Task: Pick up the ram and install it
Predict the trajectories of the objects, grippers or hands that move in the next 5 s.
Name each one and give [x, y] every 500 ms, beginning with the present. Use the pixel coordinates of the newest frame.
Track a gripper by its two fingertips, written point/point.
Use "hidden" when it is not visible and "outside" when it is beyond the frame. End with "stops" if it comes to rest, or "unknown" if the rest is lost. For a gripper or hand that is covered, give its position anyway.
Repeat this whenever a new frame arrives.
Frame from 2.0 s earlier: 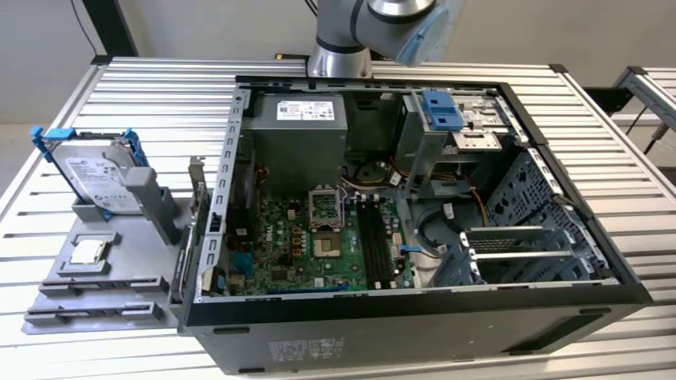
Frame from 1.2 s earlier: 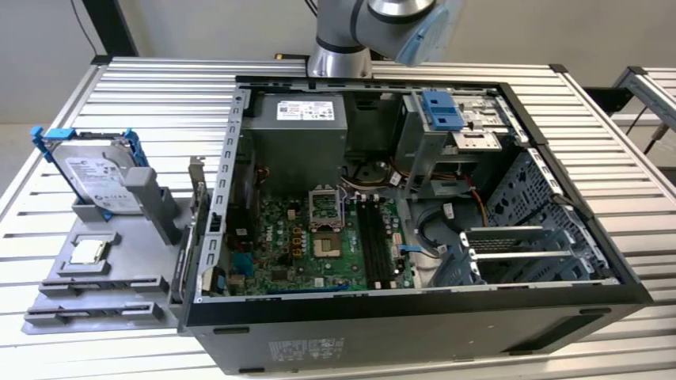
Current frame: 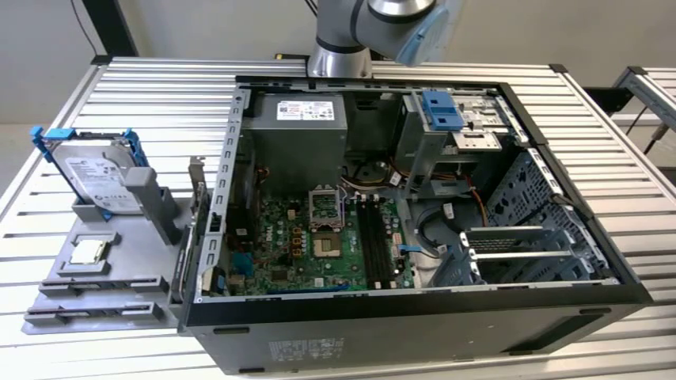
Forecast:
gripper: outside outside outside outside outside outside outside outside outside [3, 167]/outside [10, 173]/outside

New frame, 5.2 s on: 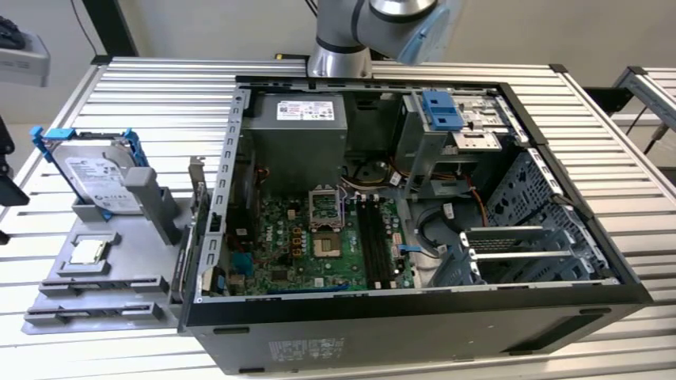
gripper: [12, 176]/outside [17, 181]/outside [22, 186]/outside [23, 187]/outside [26, 192]/outside [32, 197]/outside [37, 203]/outside [42, 208]/[4, 287] [47, 212]/[11, 291] [52, 217]/[17, 295] [56, 222]/[22, 299]

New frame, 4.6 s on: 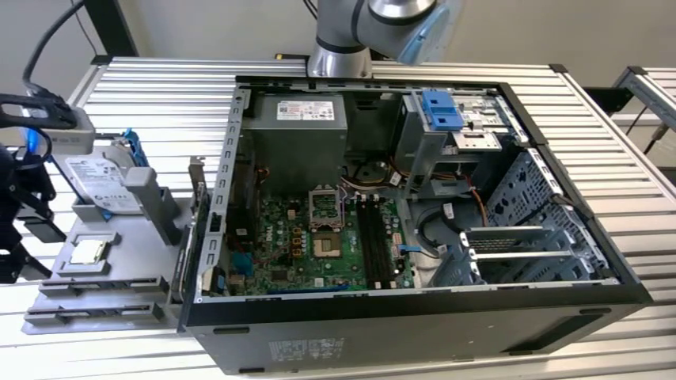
gripper: [53, 218]/[18, 296] [57, 223]/[24, 300] [61, 227]/[28, 303] [62, 231]/[31, 306] [65, 235]/[34, 310] [67, 239]/[38, 313] [67, 248]/[37, 324] [66, 259]/[36, 337] [68, 265]/[39, 343] [72, 269]/[43, 347] [76, 273]/[48, 349]

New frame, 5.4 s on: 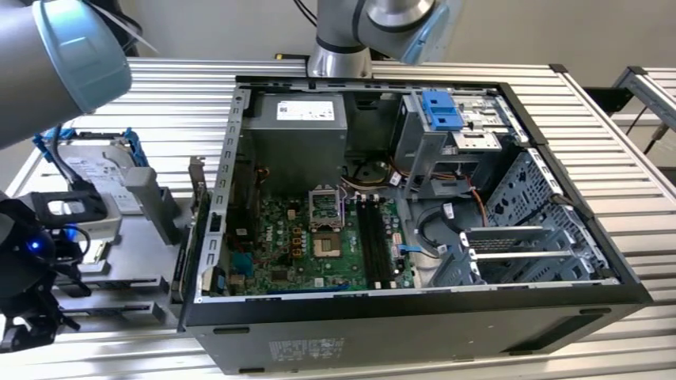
black RAM stick: [91, 313] [91, 313] [91, 313] [91, 313] [91, 313] [90, 314] [90, 314] [83, 309] [73, 302] [61, 293] [52, 283]
gripper: [79, 275]/[52, 351] [82, 278]/[56, 353] [84, 280]/[59, 354] [84, 280]/[59, 354] [78, 318]/[78, 318] [78, 318]/[78, 318] [78, 319]/[78, 319] [72, 315]/[72, 315] [61, 307]/[61, 307] [51, 298]/[51, 298] [38, 289]/[38, 289]

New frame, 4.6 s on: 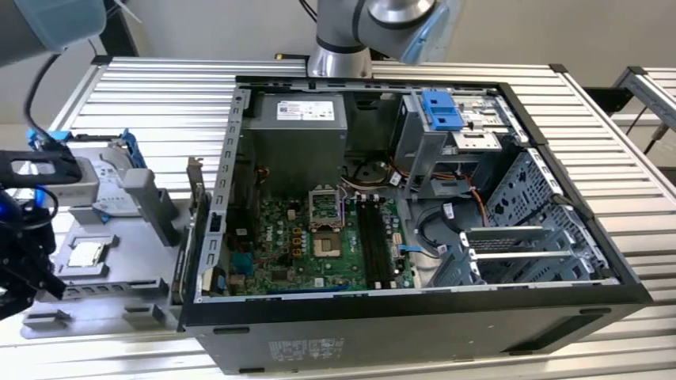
black RAM stick: [59, 291] [50, 281] [40, 271] [31, 260] [21, 250] [14, 240] [7, 231] [3, 222] [16, 222] [40, 221] [66, 219]
gripper: [48, 296]/[48, 296] [36, 287]/[36, 287] [21, 277]/[21, 277] [6, 267]/[6, 267] outside outside outside outside outside outside [27, 223]/[27, 223]

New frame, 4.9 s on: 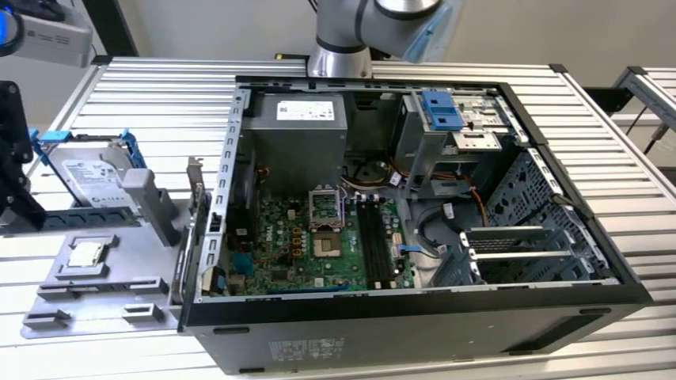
black RAM stick: [60, 220] [87, 219] [113, 218] [139, 217] [165, 216] [190, 215] [216, 215] [245, 213] [269, 212] [297, 211] [323, 209]
gripper: [21, 223]/[21, 223] [52, 222]/[52, 222] [83, 221]/[83, 221] [114, 220]/[114, 220] [144, 218]/[144, 218] [173, 217]/[173, 217] [201, 216]/[201, 216] [229, 215]/[229, 215] [257, 214]/[257, 214] [284, 213]/[284, 213] [311, 212]/[311, 212]

